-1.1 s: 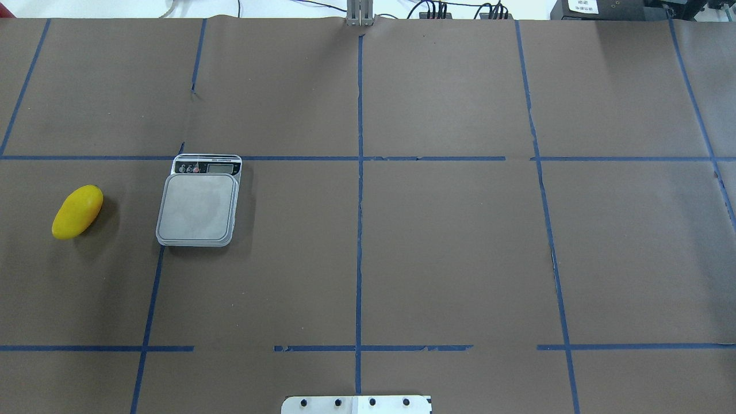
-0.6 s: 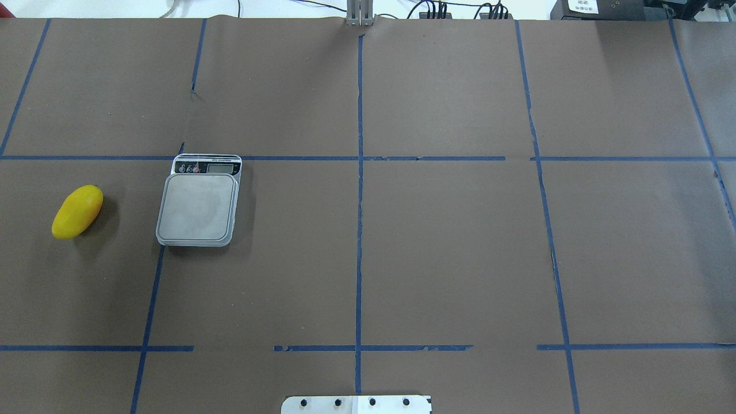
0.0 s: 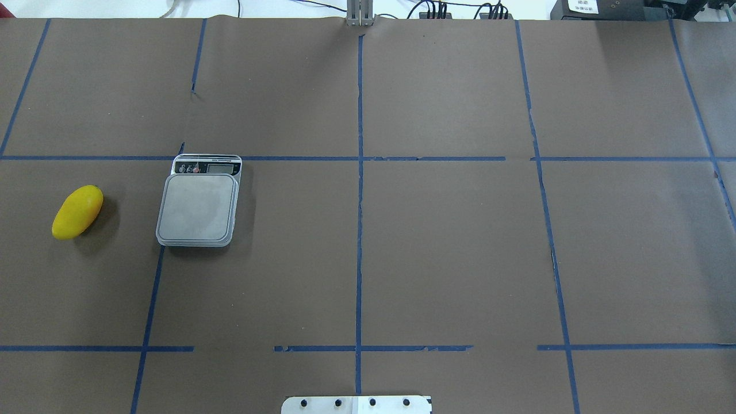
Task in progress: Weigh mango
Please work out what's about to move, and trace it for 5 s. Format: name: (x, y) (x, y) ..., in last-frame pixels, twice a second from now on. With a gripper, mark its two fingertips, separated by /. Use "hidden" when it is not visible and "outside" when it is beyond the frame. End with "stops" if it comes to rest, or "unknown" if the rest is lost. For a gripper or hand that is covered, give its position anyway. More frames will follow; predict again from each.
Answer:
yellow mango: (77, 212) (77, 212) (77, 212) (77, 212) (77, 212) (67, 215) (23, 160) (33, 130) (93, 142) (154, 175) (181, 181)
robot's left gripper: outside outside/(11, 176) (36, 197)/(76, 203) (66, 202)/(104, 207) (66, 207)/(103, 211) (66, 211)/(91, 214) (7, 180)/(38, 184) outside (87, 137)/(123, 134) (143, 169)/(177, 166) (170, 177)/(199, 174)

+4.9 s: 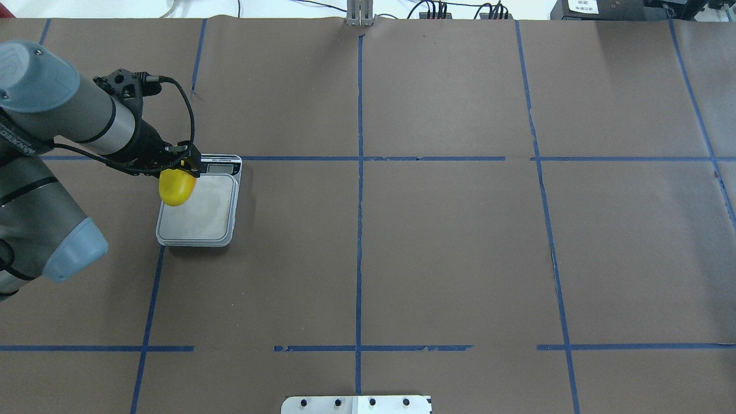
yellow mango: (179, 179) (185, 184) (191, 189) stops
robot's left gripper: (166, 174)/(196, 171) (180, 188)/(207, 187) (177, 187)/(214, 186) (113, 136)/(162, 134) outside/(49, 91) outside outside outside outside outside outside

